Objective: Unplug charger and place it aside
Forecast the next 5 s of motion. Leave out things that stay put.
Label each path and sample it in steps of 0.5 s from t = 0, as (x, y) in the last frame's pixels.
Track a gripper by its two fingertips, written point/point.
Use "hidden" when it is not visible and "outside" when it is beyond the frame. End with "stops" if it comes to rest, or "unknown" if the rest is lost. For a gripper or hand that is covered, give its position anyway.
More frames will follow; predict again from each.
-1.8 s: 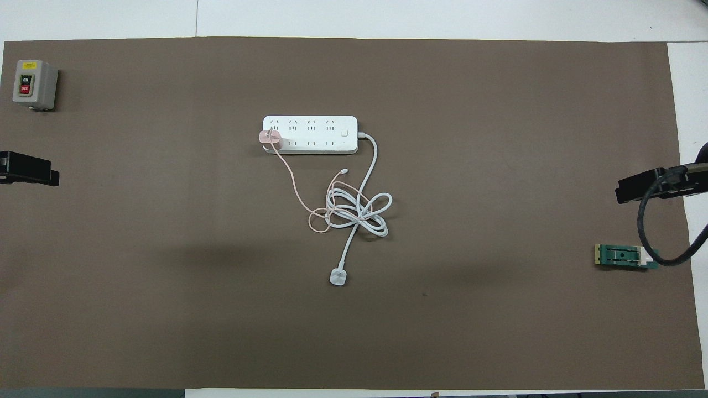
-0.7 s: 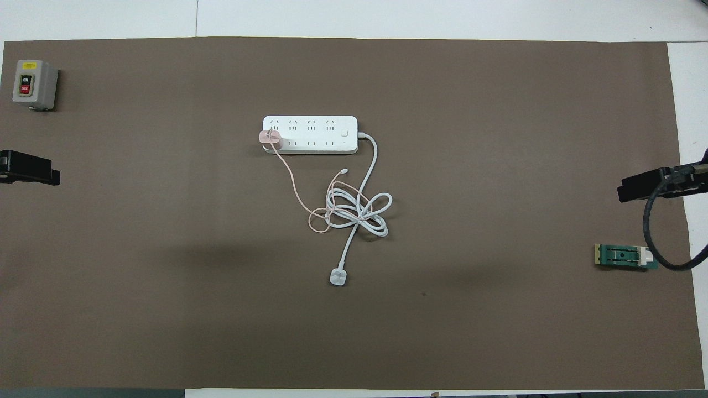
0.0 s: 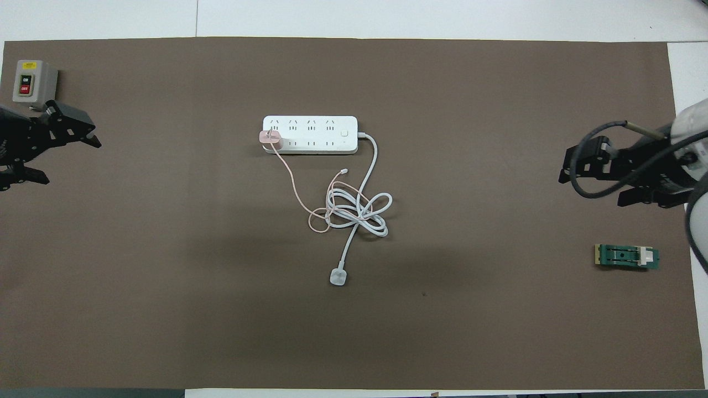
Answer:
robot's left gripper: (91, 143)/(42, 177) (151, 118)/(127, 164) (218, 107)/(215, 150) (251, 110)/(255, 149) (267, 115)/(272, 152) (269, 115)/(273, 152) (270, 118)/(272, 150) (275, 133)/(274, 145) (275, 134)/(274, 145) (275, 133)/(274, 145) (267, 134)/(265, 146)
robot's right gripper: (623, 198)/(567, 177) (501, 184)/(469, 144) (408, 166)/(396, 123) (358, 155)/(354, 116) (328, 144)/(327, 107) (325, 145)/(324, 109) (328, 147)/(326, 111) (328, 152)/(324, 116) stops

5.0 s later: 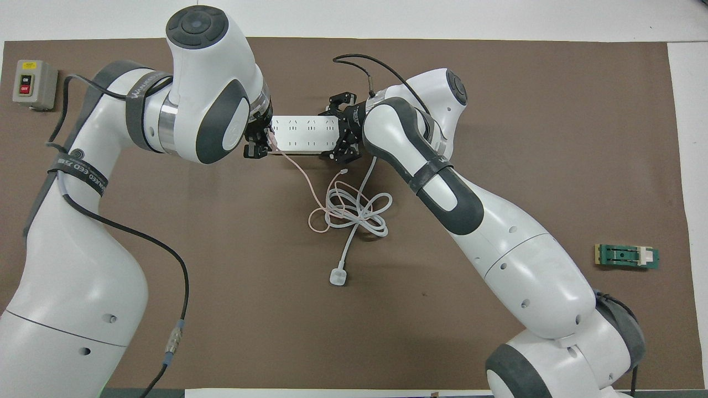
pink charger: (267, 136) (218, 131) (161, 153) (126, 182) (133, 192) (134, 194) (131, 208) stops
robot's left gripper: (268, 134)/(267, 147) (233, 129)/(225, 141) (169, 142)/(156, 149) (132, 190)/(118, 192) (137, 195)/(125, 196) (138, 189)/(127, 190) (139, 186)/(110, 190) (116, 175)/(79, 178) (51, 155)/(3, 171) (28, 180)/outside (54, 186)/outside
robot's right gripper: (324, 153)/(321, 119) (324, 154)/(320, 118) (324, 153)/(321, 117) (348, 143)/(344, 104) (423, 124)/(417, 80) (494, 128)/(477, 79) (566, 139)/(526, 103) (648, 135)/(590, 128) (679, 162)/(616, 161) (676, 183)/(614, 182) (681, 187)/(618, 186)

